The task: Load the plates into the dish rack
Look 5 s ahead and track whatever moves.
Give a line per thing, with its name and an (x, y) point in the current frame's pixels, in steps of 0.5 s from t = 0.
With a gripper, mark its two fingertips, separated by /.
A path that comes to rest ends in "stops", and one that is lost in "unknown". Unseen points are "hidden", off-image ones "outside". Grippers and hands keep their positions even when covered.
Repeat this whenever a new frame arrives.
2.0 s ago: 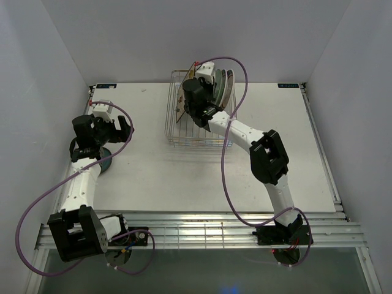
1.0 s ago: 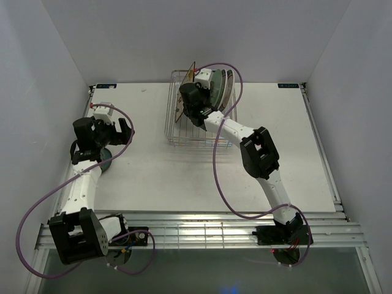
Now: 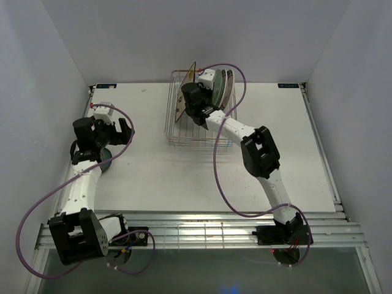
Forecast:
robot's left gripper: (116, 128)/(134, 131) (116, 128)/(134, 131) (116, 128)/(134, 131) (116, 128)/(134, 130) (116, 128)/(134, 130) (116, 128)/(134, 130) (116, 128)/(134, 131) (112, 132)/(131, 136) (105, 144)/(125, 148) (102, 154)/(122, 158) (99, 157)/(117, 163)
robot's right gripper: (211, 91)/(211, 91) (212, 92)/(212, 92) (210, 91)/(212, 92) (207, 94)/(212, 95) (207, 96)/(212, 97) (209, 91)/(215, 93) (211, 99)/(217, 100) (215, 115)/(222, 115) (215, 134)/(227, 133) (211, 143)/(228, 138) (210, 144)/(227, 139)

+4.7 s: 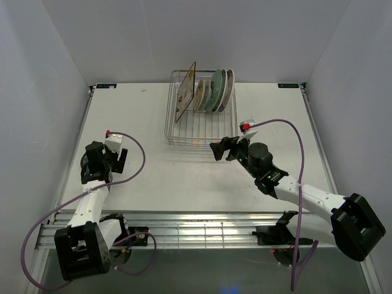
small dark teal plate: (96, 160) (96, 160) (96, 160) (94, 159) (90, 158) (90, 159) (97, 158) (106, 146) (115, 134) (126, 132) (137, 130)
robot's left gripper: (100, 156)/(119, 161) (99, 161)/(115, 166) (100, 160)/(114, 165) (101, 159)/(110, 162) (104, 160)/(105, 160) (105, 162)/(105, 162) (110, 160)/(111, 160) (113, 145)/(113, 145) (121, 136)/(121, 136) (133, 137)/(133, 137) (146, 142)/(146, 143)
robot's right gripper: (211, 143)/(227, 138) (210, 144)/(226, 140) (210, 144)/(226, 139) (211, 144)/(228, 139) (212, 144)/(228, 140) (212, 144)/(229, 139) (213, 144)/(229, 139) (212, 145)/(229, 140) (208, 149)/(223, 144) (186, 143)/(200, 139) (168, 138)/(181, 135)

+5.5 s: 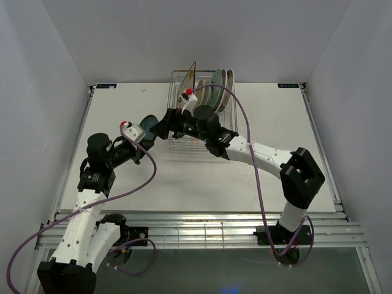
small dark teal plate: (148, 129) (149, 127) (149, 126) (149, 124) (146, 122) (142, 124) (145, 128) (163, 115) (187, 103) (208, 98) (219, 93)
robot's left gripper: (154, 142)/(154, 142) (156, 142)/(156, 142) (157, 141)/(157, 141) (159, 140)/(159, 140) (159, 138)/(159, 138) (155, 136)/(155, 137) (157, 123)/(167, 136) (156, 118)/(168, 131) (163, 103)/(176, 116) (178, 77)/(191, 87) (188, 72)/(200, 80)
robot's right gripper: (150, 129)/(163, 126) (151, 130)/(158, 129) (154, 129)/(158, 129) (155, 129)/(159, 128) (156, 127)/(159, 126) (152, 124)/(155, 124) (160, 127)/(162, 127) (175, 120)/(176, 120) (203, 94)/(205, 94) (224, 95)/(226, 96) (229, 91)/(231, 91)

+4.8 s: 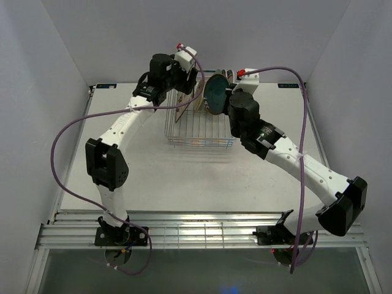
robot's left gripper: (184, 74)/(196, 83) (189, 72)/(200, 79) (191, 77)/(196, 80) (188, 75)/(191, 76) (185, 75)/(188, 76) (182, 77)/(185, 77) stops
robot's right gripper: (228, 93)/(230, 94) (232, 91)/(234, 92) (230, 90)/(232, 90) (222, 85)/(224, 86) (212, 81)/(214, 81) (213, 84)/(214, 85) (211, 86)/(212, 87) (209, 88)/(210, 88) (207, 86)/(208, 87) (202, 84)/(204, 84) (204, 83)/(206, 84)

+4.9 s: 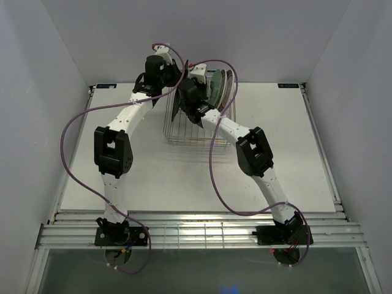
robot's left gripper: (181, 76)/(183, 76) (180, 76)/(182, 76) (180, 76)/(182, 76) (180, 76)/(182, 76) (180, 76)/(182, 76) (180, 77)/(182, 76) (180, 77)/(182, 76) (181, 78)/(185, 78) (184, 81)/(188, 81) (187, 83)/(193, 82) (184, 87)/(196, 87)
robot's right gripper: (204, 83)/(206, 83) (203, 84)/(204, 84) (200, 85)/(202, 85) (199, 86)/(201, 86) (197, 88)/(199, 89) (191, 92)/(195, 92) (197, 99)/(202, 99) (207, 98)/(212, 99) (223, 114)/(228, 115) (233, 125)/(238, 126) (244, 131)/(248, 133)

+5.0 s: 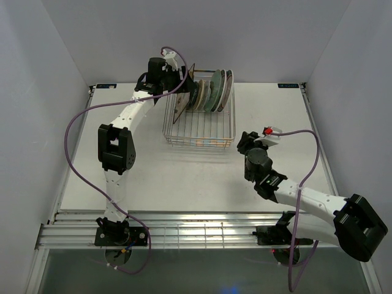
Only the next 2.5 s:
robot's left gripper: (184, 87)/(196, 87) (181, 88)/(195, 88) (172, 71)/(188, 75) (149, 101)/(168, 109) (133, 135)/(153, 138) (130, 142)/(150, 146)
robot's right gripper: (244, 132)/(249, 133) (247, 135)/(254, 137) (243, 136)/(262, 140) (235, 143)/(255, 142) (239, 156)/(258, 155) (241, 162)/(259, 161)

